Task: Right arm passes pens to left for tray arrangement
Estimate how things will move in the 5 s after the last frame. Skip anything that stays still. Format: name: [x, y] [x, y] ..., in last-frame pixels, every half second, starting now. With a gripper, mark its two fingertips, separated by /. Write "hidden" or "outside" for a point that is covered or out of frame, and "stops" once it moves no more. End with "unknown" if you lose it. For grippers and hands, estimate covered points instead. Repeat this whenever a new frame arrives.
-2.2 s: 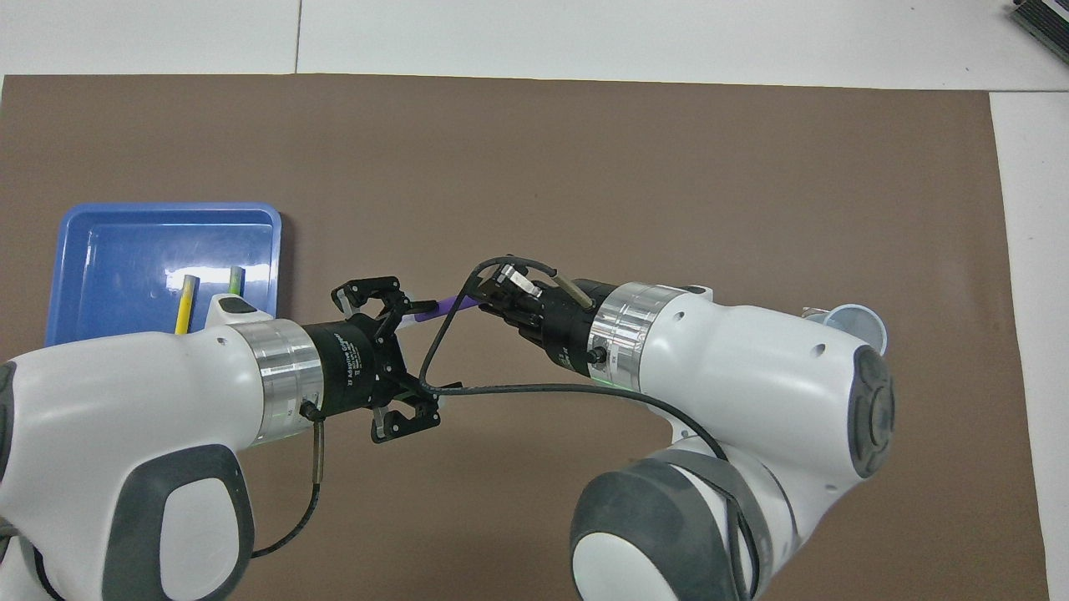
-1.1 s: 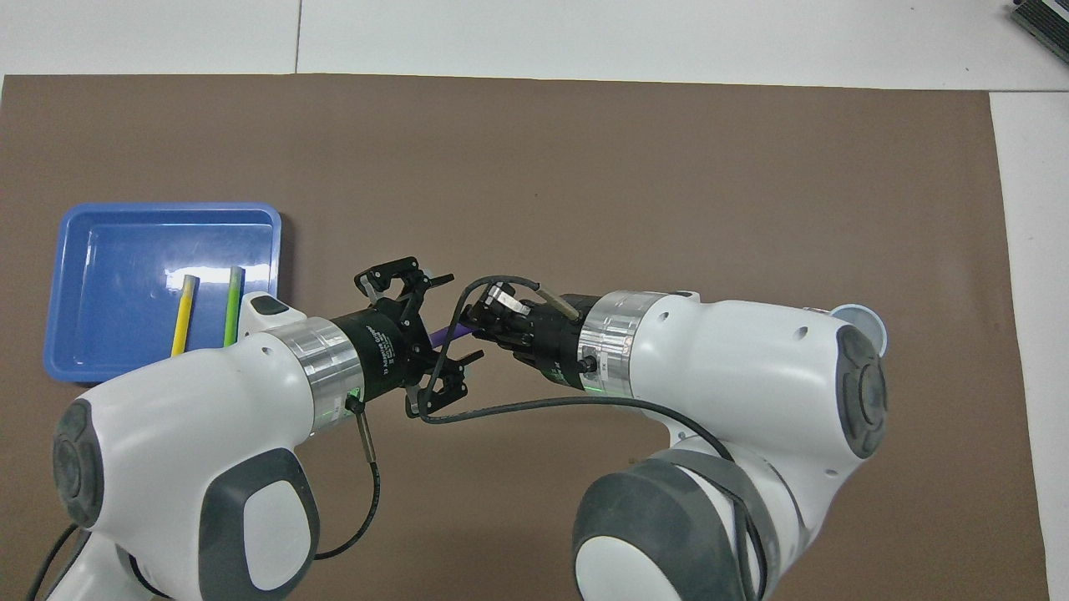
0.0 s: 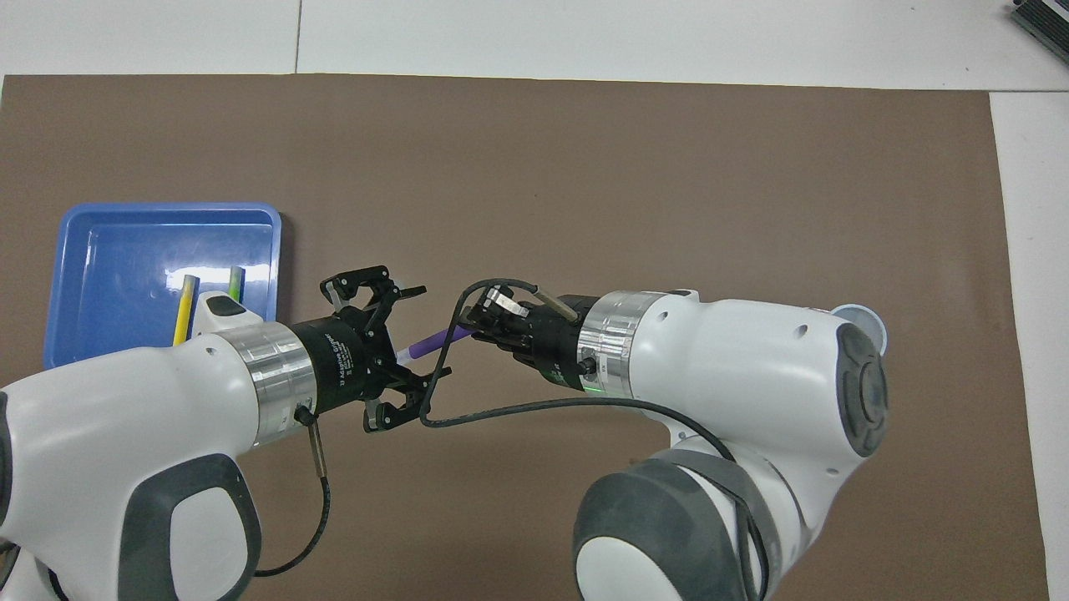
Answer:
purple pen: [438, 341] [436, 341] [436, 341] [439, 336] [443, 330] [446, 335] [439, 357] [351, 387] [191, 398] [103, 390] [92, 352]
robot's left gripper: [419, 291]/[442, 365] [414, 286]/[439, 358] [420, 287]/[446, 359] [429, 296]/[445, 343] [440, 315]/[445, 331] [447, 327]/[452, 342] [447, 341]/[449, 356] [355, 374]/[346, 386] [197, 387]/[183, 392] [112, 387]/[97, 387] [103, 344]/[90, 344]
robot's right gripper: [478, 328]/[466, 319] [479, 327]/[468, 317] [479, 327]/[468, 317] [480, 326]/[469, 317] [481, 323]/[470, 314] [488, 329]/[464, 309] [585, 325]/[523, 302] [735, 336]/[669, 340] [839, 344]/[766, 355] [900, 334]/[823, 343] [927, 328]/[847, 336]

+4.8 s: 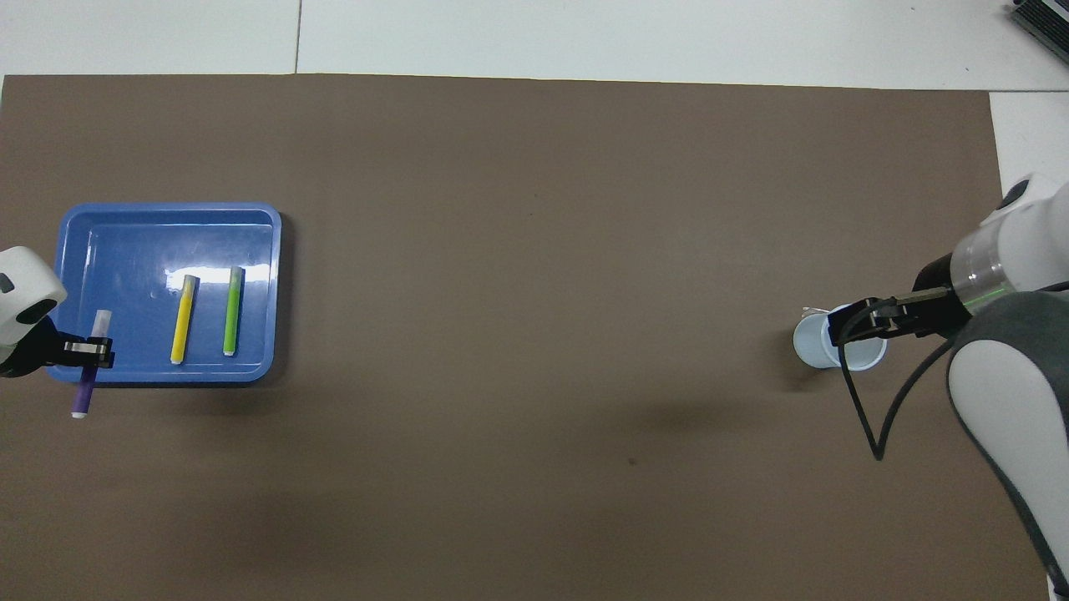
purple pen: [90, 364] [95, 328] [118, 311] [123, 304] stops
robot's left gripper: [103, 357]/[89, 357] [107, 323]/[93, 322] [128, 306]/[116, 305] [132, 299]/[121, 298] [150, 300]/[102, 295] [155, 300]/[94, 295] [129, 277]/[62, 275] [150, 247]/[74, 254] [168, 231]/[84, 247] [139, 250]/[47, 269] [84, 254]/outside
robot's right gripper: [915, 328]/[836, 336] [910, 330]/[832, 340] [918, 333]/[840, 341] [917, 333]/[839, 342] [933, 324]/[853, 331] [974, 316]/[887, 323] [987, 316]/[901, 321] stops

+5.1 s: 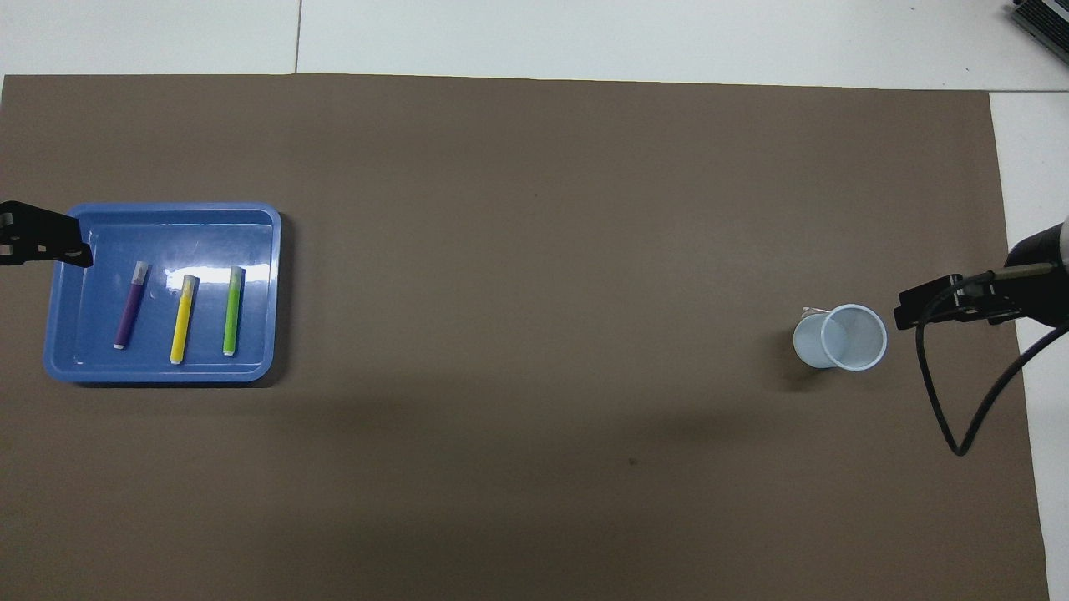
robot's left gripper: [78, 255]/outside [123, 260]/[29, 280] [131, 250]/[36, 269] [123, 275]/[27, 295] [133, 281]/[39, 301] stops
robot's right gripper: [989, 314]/[902, 318] [987, 309]/[901, 314] [993, 294]/[905, 298] [997, 293]/[909, 297] [997, 293]/[910, 297] [998, 293]/[910, 297] [1016, 295]/[925, 299] outside/[987, 316] stops

